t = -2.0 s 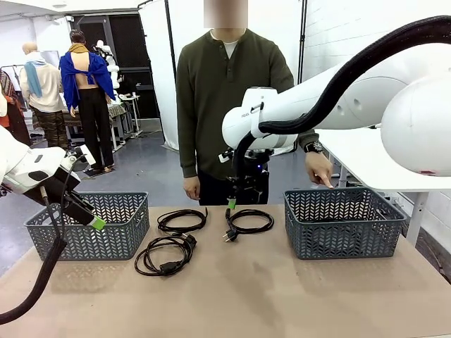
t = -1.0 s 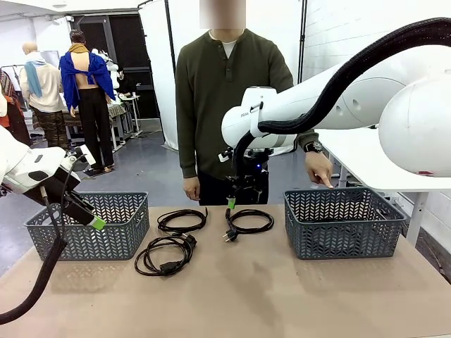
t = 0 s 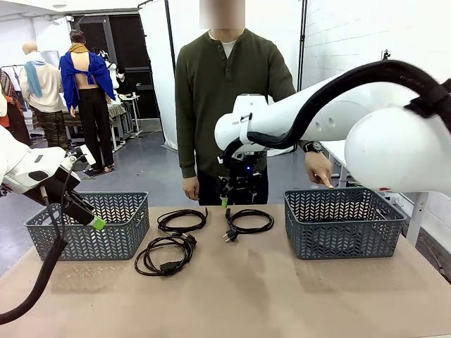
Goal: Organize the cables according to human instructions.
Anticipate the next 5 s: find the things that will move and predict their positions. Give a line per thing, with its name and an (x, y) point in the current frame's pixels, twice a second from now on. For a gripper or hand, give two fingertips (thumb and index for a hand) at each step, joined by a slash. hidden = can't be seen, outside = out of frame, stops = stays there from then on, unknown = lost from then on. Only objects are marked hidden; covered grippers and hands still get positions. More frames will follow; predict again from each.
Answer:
robot's right gripper: (249, 202)/(225, 206) (248, 208)/(224, 212) (249, 213)/(226, 216) (249, 213)/(226, 216) (247, 217)/(223, 221) (245, 220)/(222, 223) (246, 221)/(222, 224) (246, 224)/(223, 227) (241, 226)/(227, 228) (236, 227)/(232, 227) (236, 226)/(233, 226)

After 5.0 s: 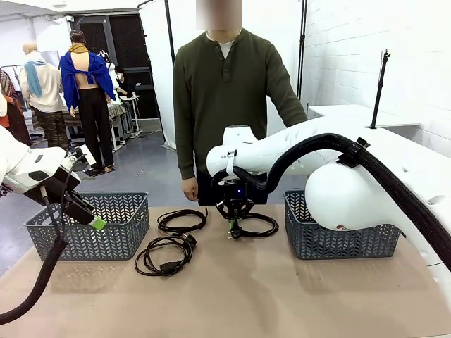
coiled black power cable: (253, 226) (254, 209) (254, 193) (260, 182) (273, 180) (276, 182) (281, 181) (307, 178) (325, 187) (331, 192) (333, 198)
hand on the right: (313, 182)/(331, 188) (311, 180)/(328, 187) (284, 187)/(292, 189) (269, 192)/(272, 195) stops
robot's right gripper: (236, 226)/(233, 226) (238, 209)/(234, 210) (241, 194)/(238, 195) (255, 186)/(253, 187) (276, 185)/(276, 188) (277, 187)/(277, 189) (281, 185)/(281, 187) (313, 182)/(314, 185) (332, 194)/(333, 197) (338, 199)/(339, 202) (340, 204)/(341, 207)

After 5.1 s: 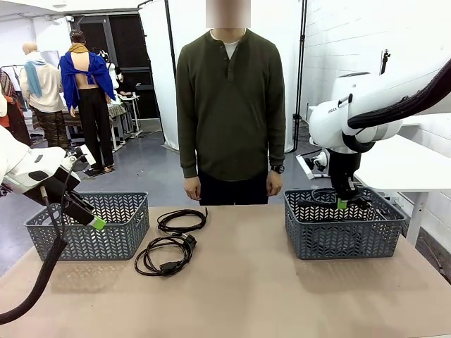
coiled black power cable: (334, 199) (335, 210) (336, 222) (337, 231) stops
hand on the left: (199, 196)/(197, 199) (198, 196)/(197, 200) (198, 196)/(196, 200) (197, 196)/(195, 200) (197, 196)/(195, 200) (197, 196)/(196, 200) (198, 196)/(196, 200) (198, 196)/(196, 200) (199, 196)/(197, 199) (175, 196)/(174, 202) (131, 182)/(119, 187)
robot's right gripper: (340, 205)/(342, 207) (342, 207)/(343, 210) (339, 203)/(345, 213) (338, 189)/(347, 206) (337, 187)/(345, 204) (338, 185)/(343, 201) (332, 174)/(328, 190) (314, 178)/(304, 197) (303, 192)/(293, 214) stops

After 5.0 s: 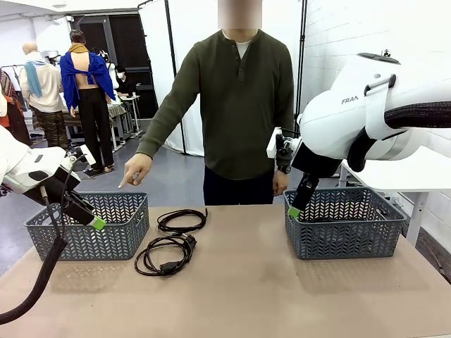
hand on the right: (274, 192)/(276, 195) (287, 188)/(289, 192) (291, 188)/(293, 191) (289, 189)/(291, 193) (282, 192)/(284, 196) (269, 196)/(270, 200) stops
robot's left gripper: (102, 226)/(92, 211) (102, 226)/(92, 211) (102, 226)/(92, 211) (102, 226)/(92, 211) (116, 227)/(108, 210) (145, 228)/(138, 211) (166, 229)/(154, 215) (167, 230)/(155, 216) (169, 232)/(156, 218) (179, 239)/(162, 228) (187, 247)/(168, 237)

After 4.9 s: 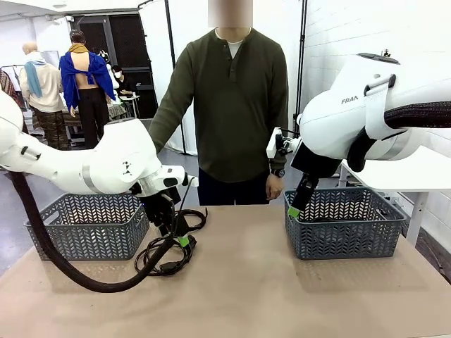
coiled black power cable: (166, 255) (166, 255) (166, 255) (166, 255) (166, 255) (166, 255) (167, 255) (171, 252) (171, 252) (171, 238) (171, 214)
hand on the left: (135, 186)/(122, 192) (135, 186)/(122, 192) (135, 186)/(121, 192) (135, 186)/(121, 192) (135, 186)/(121, 192) (134, 186)/(121, 192) (134, 186)/(121, 192) (134, 186)/(121, 192) (134, 186)/(121, 192) (134, 186)/(121, 192) (179, 189)/(175, 193)
robot's left gripper: (186, 244)/(167, 235) (192, 253)/(172, 244) (196, 258)/(176, 249) (197, 260)/(176, 251) (198, 262)/(178, 253) (199, 263)/(179, 254) (195, 264)/(182, 258) (191, 262)/(187, 260) (190, 262)/(186, 260) (188, 248)/(185, 246) (182, 223)/(179, 220)

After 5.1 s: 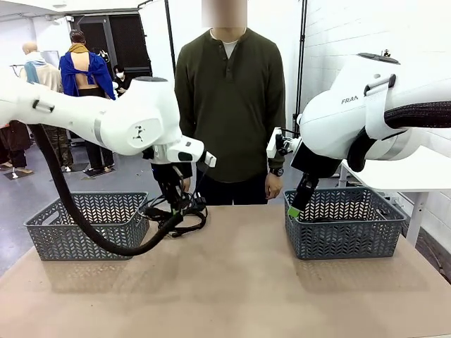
coiled black power cable: (171, 209) (155, 187) (133, 186) (129, 189) (118, 189) (105, 190) (88, 192) (86, 197) (87, 210) (86, 227) (87, 236)
robot's left gripper: (180, 217)/(177, 215) (156, 196)/(155, 193) (126, 195)/(126, 192) (128, 198)/(129, 195) (126, 198)/(127, 195) (97, 198)/(99, 195) (80, 199)/(82, 197) (79, 206)/(80, 203) (83, 209)/(85, 207) (84, 211)/(86, 208) (84, 211)/(90, 201)

